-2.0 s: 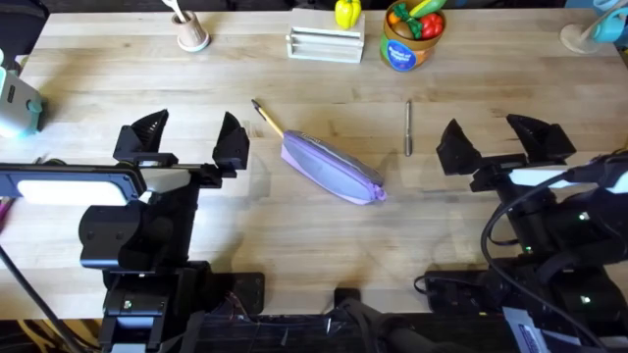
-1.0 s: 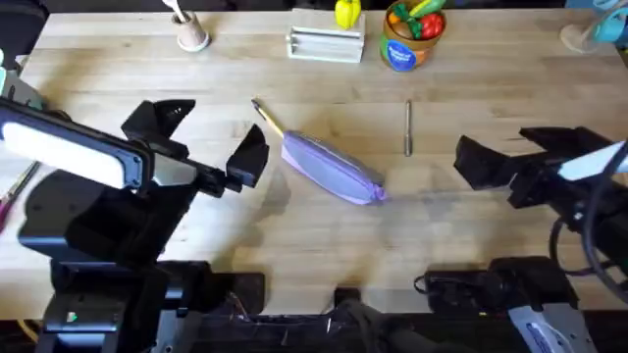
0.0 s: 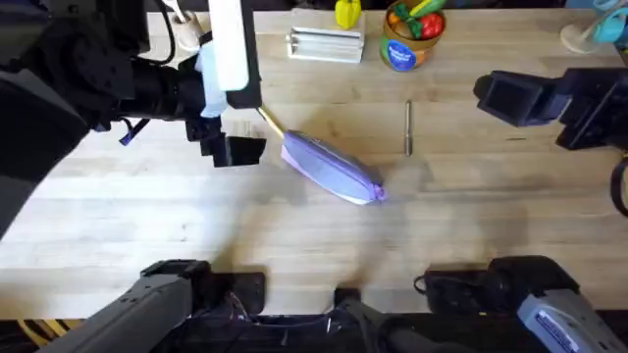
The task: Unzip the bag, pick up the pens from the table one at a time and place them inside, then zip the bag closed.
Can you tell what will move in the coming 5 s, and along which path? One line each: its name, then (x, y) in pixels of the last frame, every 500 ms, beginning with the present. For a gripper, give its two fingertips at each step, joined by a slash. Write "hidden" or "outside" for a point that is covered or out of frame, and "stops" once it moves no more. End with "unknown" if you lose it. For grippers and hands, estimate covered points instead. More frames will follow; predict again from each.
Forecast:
robot's left gripper: (263, 81)/(269, 137) (294, 102)/(292, 152) (299, 119)/(296, 163) (304, 124)/(300, 168) (301, 144)/(301, 145) stops
robot's right gripper: (483, 78)/(539, 80) (483, 78)/(539, 80) (483, 78)/(539, 80) (483, 78)/(539, 80) (483, 78)/(539, 80) (411, 160)/(448, 159) (366, 200)/(400, 185) (358, 193)/(379, 184) (368, 204)/(380, 198) (369, 197)/(374, 195) (376, 191)/(377, 191)

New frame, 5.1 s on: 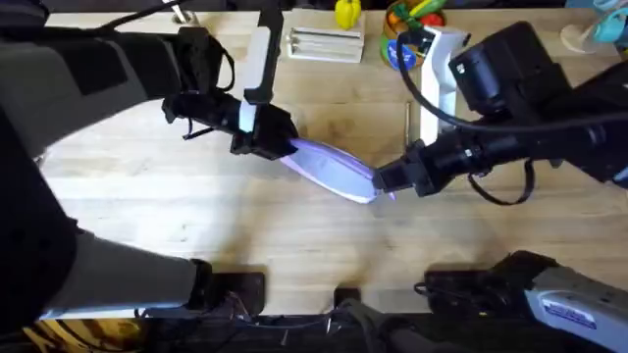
robot's left gripper: (301, 146)/(301, 146) (301, 146)/(301, 146) (301, 146)/(301, 146) (299, 144)/(299, 144) (300, 143)/(300, 144) (302, 124)/(297, 167) (254, 101)/(259, 151) (250, 104)/(256, 154) stops
robot's right gripper: (375, 182)/(375, 182) (359, 156)/(359, 156) (292, 137)/(292, 137) (274, 136)/(291, 129) (312, 118)/(348, 86) (329, 122)/(346, 103) (336, 137)/(336, 137) (322, 147)/(322, 147) (303, 173)/(329, 143) (312, 148)/(343, 114) (397, 79)/(448, 75)

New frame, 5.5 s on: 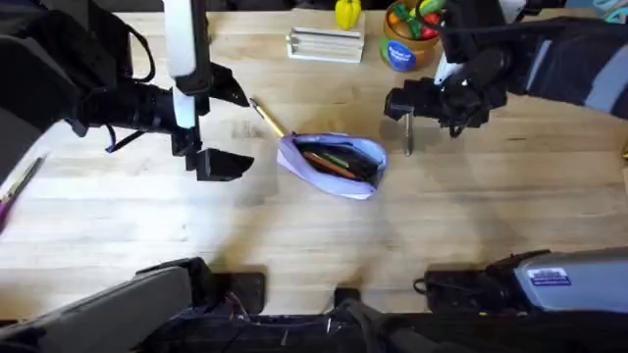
silver pen: (408, 127) (412, 127) (414, 125) (360, 94) (347, 133) (336, 167) hidden (337, 170) stops
robot's left gripper: (250, 106)/(256, 156) (250, 106)/(256, 156) (250, 106)/(256, 156) (250, 106)/(256, 156) (250, 106)/(256, 156) (250, 106)/(256, 156) (250, 106)/(256, 156) (247, 108)/(253, 157) (216, 114)/(229, 160) (207, 120)/(222, 164) (208, 121)/(222, 165)
robot's right gripper: (401, 114)/(444, 121) (409, 129)/(426, 131) (418, 128)/(418, 128) (362, 93)/(362, 93) (336, 152)/(336, 152) (340, 167)/(340, 167) (325, 181)/(336, 143) (312, 144)/(331, 100) (278, 108)/(311, 85) (254, 122)/(285, 97) (264, 132)/(279, 117)

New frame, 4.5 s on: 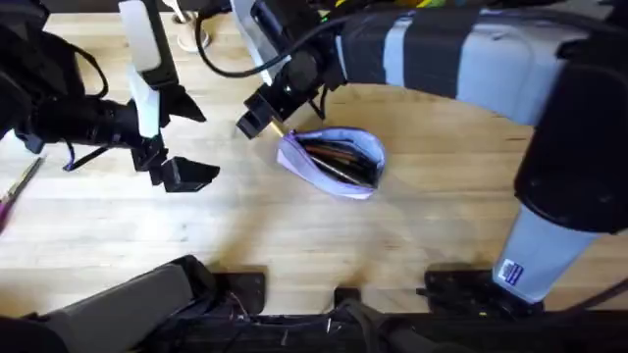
yellow pen with black tip: (271, 121) (271, 121) (272, 120) (281, 95) (308, 67) (362, 104) (377, 123) (391, 142) (351, 165) (337, 165) (334, 162)
robot's right gripper: (254, 122)/(285, 97) (264, 132)/(279, 117) (275, 123)/(275, 123) (279, 91)/(279, 91) (319, 67)/(319, 66) (369, 107)/(369, 106) (384, 119)/(384, 119) (397, 141)/(397, 141) (355, 173)/(355, 172) (335, 162)/(338, 156) (332, 183)/(356, 145)

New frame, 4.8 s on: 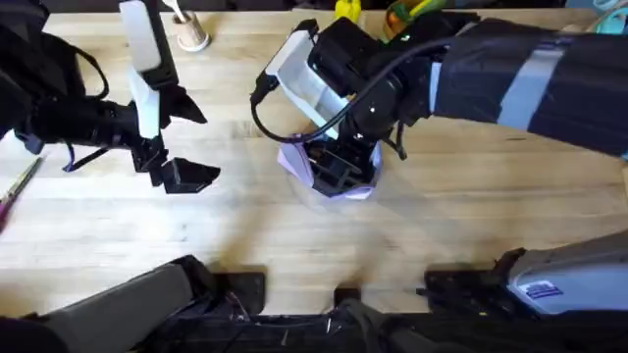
robot's left gripper: (208, 121)/(222, 165) (209, 122)/(223, 166) (228, 118)/(239, 159) (239, 120)/(248, 158) (239, 119)/(248, 157) (239, 119)/(248, 157) (239, 119)/(248, 157) (239, 119)/(248, 157) (239, 119)/(248, 157) (241, 114)/(251, 153) (280, 120)/(281, 161)
robot's right gripper: (327, 179)/(346, 144) (315, 156)/(344, 117) (272, 122)/(316, 105) (270, 139)/(313, 136) (257, 138)/(299, 138) (259, 138)/(293, 138) (267, 141)/(287, 141) (272, 140)/(282, 140) (277, 139)/(277, 139) (273, 126)/(273, 126) (275, 125)/(275, 125)

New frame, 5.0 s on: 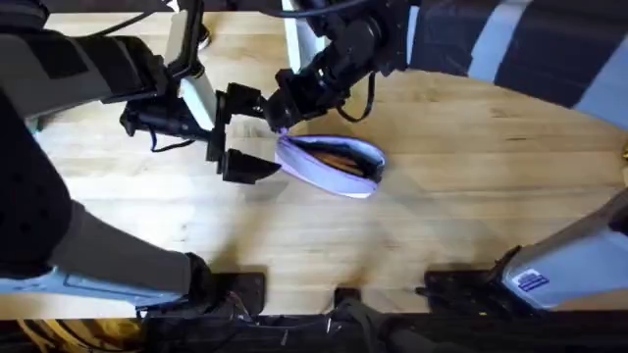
purple zippered pencil bag: (331, 165) (331, 165) (331, 164) (332, 163) (335, 153) (335, 146) (336, 150) stops
robot's left gripper: (280, 120)/(281, 161) (289, 128)/(290, 166) (291, 142)/(291, 142) (292, 141)/(292, 141) (294, 139)/(294, 139) (294, 140)/(294, 140) (294, 141)/(294, 141) (293, 141)/(293, 142) (291, 123)/(292, 160) (282, 118)/(283, 156) (244, 84)/(259, 133)
robot's right gripper: (275, 125)/(275, 125) (276, 125)/(276, 125) (282, 126)/(282, 126) (307, 127)/(307, 127) (371, 109)/(372, 109) (406, 107)/(406, 107) (410, 146)/(410, 146) (411, 100)/(454, 119) (425, 89)/(477, 103) (419, 101)/(474, 96) (431, 93)/(489, 86)

